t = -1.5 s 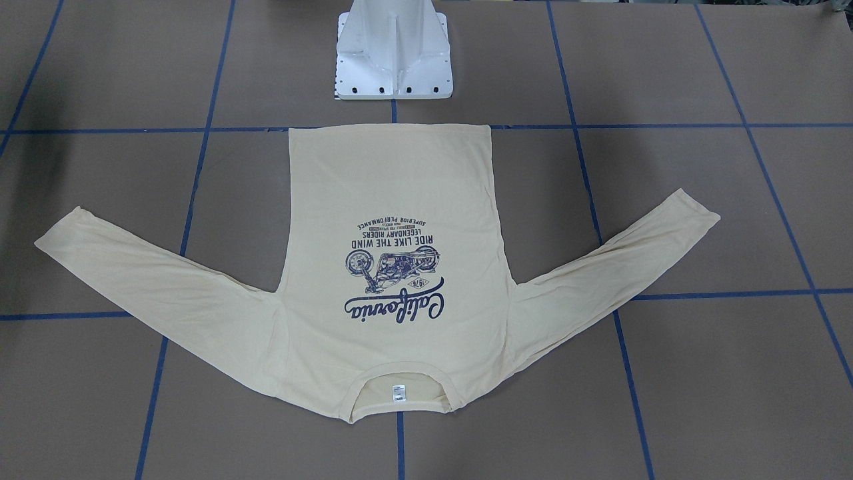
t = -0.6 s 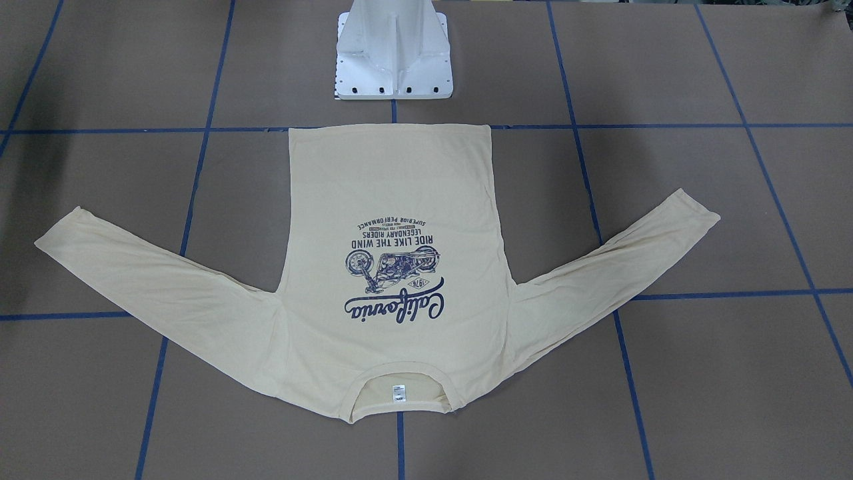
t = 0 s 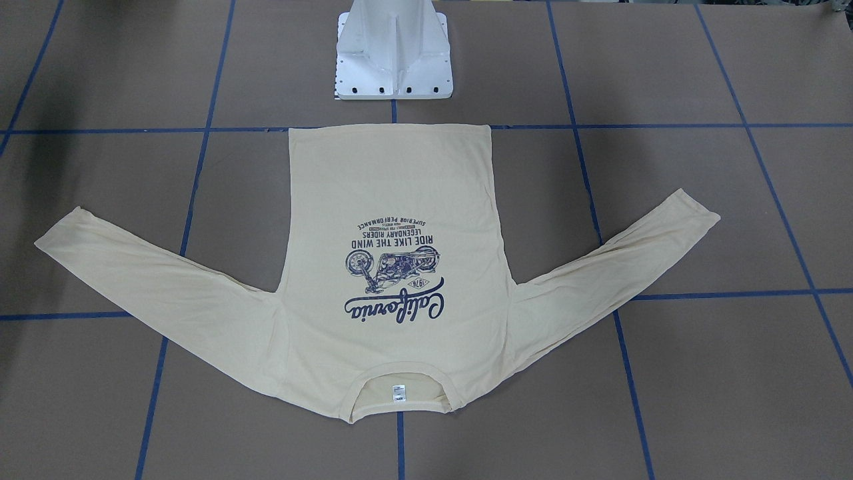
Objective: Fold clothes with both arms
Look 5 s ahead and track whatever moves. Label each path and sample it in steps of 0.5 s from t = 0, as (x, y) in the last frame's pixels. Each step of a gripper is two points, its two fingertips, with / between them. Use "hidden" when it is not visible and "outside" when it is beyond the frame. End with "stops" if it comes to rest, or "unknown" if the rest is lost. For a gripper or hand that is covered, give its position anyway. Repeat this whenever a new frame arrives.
cream long-sleeve shirt: (384, 277) (384, 277) (384, 277) (384, 277) (384, 277) (384, 277) (384, 277) (384, 277) (385, 277) (393, 278) (409, 278)
robot's right gripper: outside (36, 218)/outside (45, 245)/(12, 235) (54, 247)/(21, 237) (58, 248)/(27, 238) (60, 249)/(30, 239) (60, 249)/(33, 240) (58, 249)/(35, 241) (51, 246)/(47, 245) (80, 246)/(80, 246) (262, 265)/(261, 264)

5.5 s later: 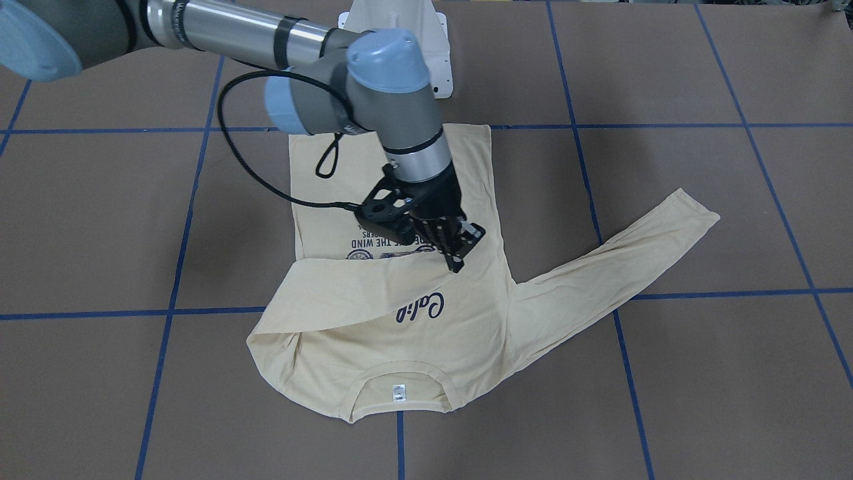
robot's left gripper: outside outside outside outside/(841, 148) (829, 197)/(783, 180) (763, 213)/(726, 196) (736, 222)/(708, 207) (728, 224)/(706, 213) (722, 223)/(702, 212) (716, 220)/(707, 215) (698, 213)/(698, 213)
robot's right gripper: (451, 270)/(450, 270) (516, 290)/(515, 290) (540, 318)/(532, 316) (565, 325)/(521, 311) (500, 307)/(460, 294) (467, 306)/(431, 293) (460, 301)/(423, 289) (459, 297)/(422, 286) (461, 296)/(424, 285) (462, 295)/(425, 284) (430, 287)/(395, 277)

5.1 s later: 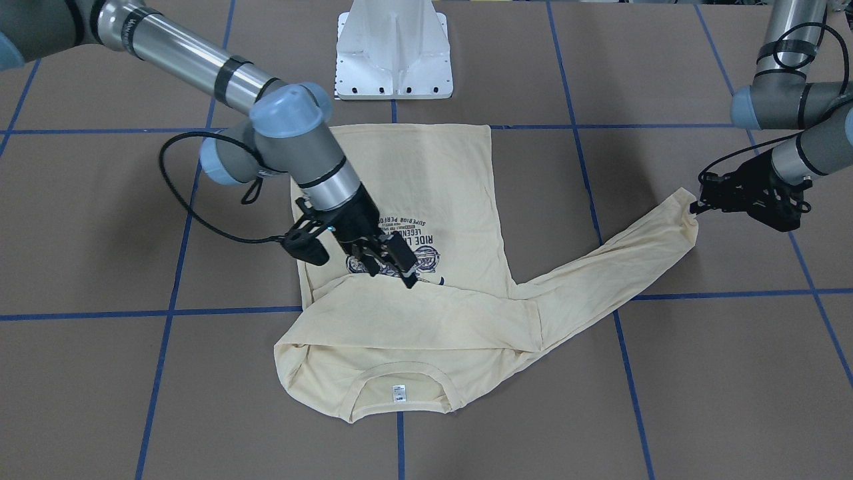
cream long-sleeve shirt: (426, 276) (418, 276) (409, 276) (405, 276) stops
robot's left gripper: (690, 211)/(689, 211) (611, 216)/(610, 216) (460, 245)/(460, 245) (325, 302)/(325, 302) (285, 334)/(285, 334) (287, 337)/(277, 340) (308, 300)/(266, 307) (408, 227)/(376, 223) (462, 228)/(432, 222) (476, 220)/(446, 213) (481, 219)/(451, 212)
robot's right gripper: (410, 286)/(376, 275) (280, 291)/(245, 282) (152, 282)/(116, 278) (131, 284)/(95, 279) (135, 286)/(99, 280) (144, 285)/(108, 279) (201, 271)/(170, 263) (274, 206)/(250, 195) (292, 153)/(272, 139) (297, 137)/(279, 123) (300, 134)/(283, 120)

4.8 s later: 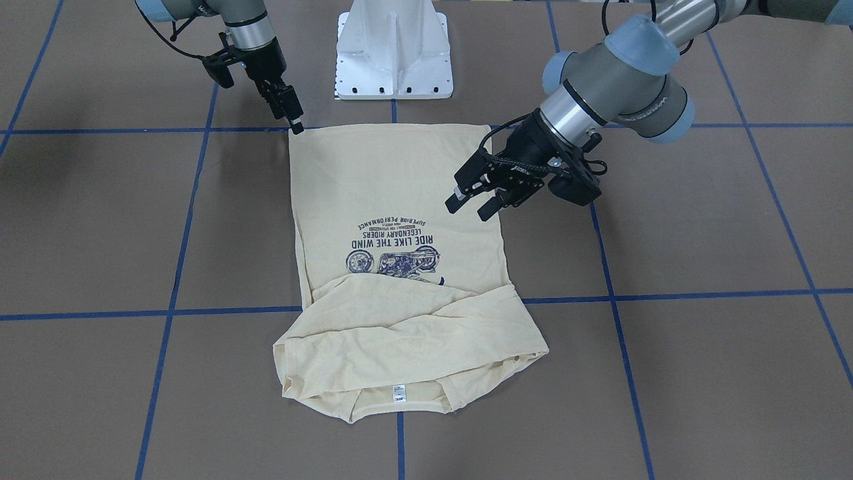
robot's left gripper: (479, 219)/(449, 210) (483, 221)/(454, 213) (483, 220)/(454, 213) (484, 221)/(455, 214) (486, 220)/(457, 213) (496, 201)/(468, 198) (491, 162)/(462, 164) (502, 146)/(475, 149) (504, 131)/(478, 136) (502, 123)/(476, 128) (500, 124)/(478, 129)
robot's right gripper: (299, 133)/(282, 119) (301, 135)/(284, 122) (298, 137)/(287, 127) (296, 137)/(289, 130) (292, 134)/(292, 134) (292, 127)/(291, 126) (293, 114)/(293, 114) stops

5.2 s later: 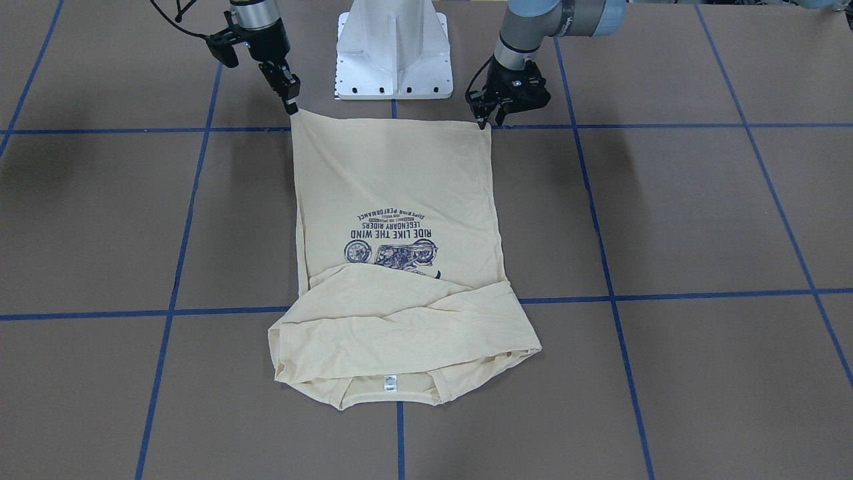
cream long-sleeve shirt: (397, 265) (397, 265) (397, 265) (397, 260) (397, 239) (398, 232) (400, 253) (402, 268) (403, 282) stops
robot's left gripper: (497, 125)/(479, 128) (493, 125)/(478, 128) (489, 126)/(478, 128) (485, 125)/(485, 126) (479, 82)/(478, 82) (476, 62)/(475, 62) (482, 124)/(481, 124) (516, 221)/(515, 221) (527, 270)/(526, 270) (526, 288)/(526, 288) (525, 302)/(525, 302)
robot's right gripper: (293, 114)/(293, 113) (293, 114)/(293, 113) (293, 114)/(293, 113) (293, 114)/(293, 113) (291, 96)/(290, 96) (281, 97)/(280, 97) (287, 161)/(286, 161) (282, 257)/(281, 257) (284, 312)/(284, 312) (278, 345)/(277, 344) (285, 362)/(283, 361)

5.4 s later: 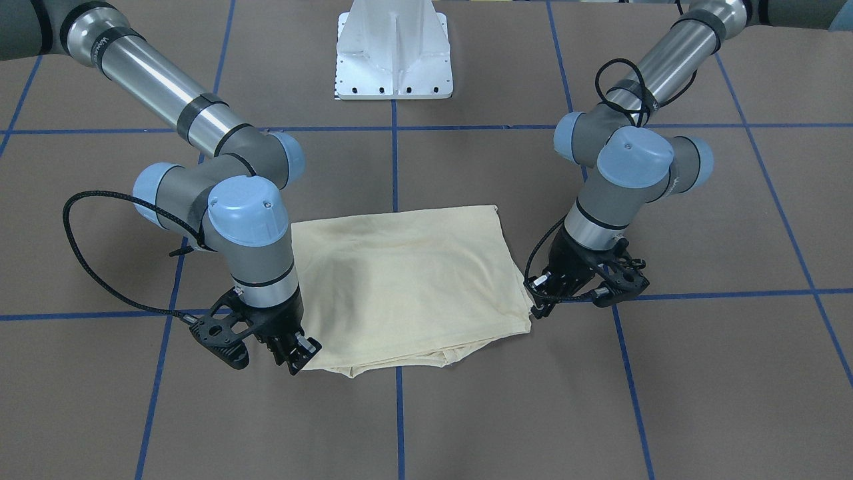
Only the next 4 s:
cream long-sleeve shirt: (403, 287) (403, 287) (403, 287) (403, 287) (403, 287) (403, 287) (390, 269) (366, 233) (341, 197)
robot's left gripper: (539, 314)/(535, 315) (558, 318)/(540, 323) (561, 295)/(544, 298) (563, 287)/(546, 290) (562, 287)/(544, 290) (563, 287)/(545, 290) (562, 286)/(544, 289) (539, 265)/(521, 264) (514, 237)/(495, 234)
robot's right gripper: (294, 369)/(285, 363) (303, 371)/(267, 346) (300, 279)/(270, 257) (311, 246)/(290, 225) (306, 240)/(286, 219) (305, 240)/(288, 223) (299, 234)/(297, 232) (283, 196)/(283, 195) (287, 104)/(286, 103)

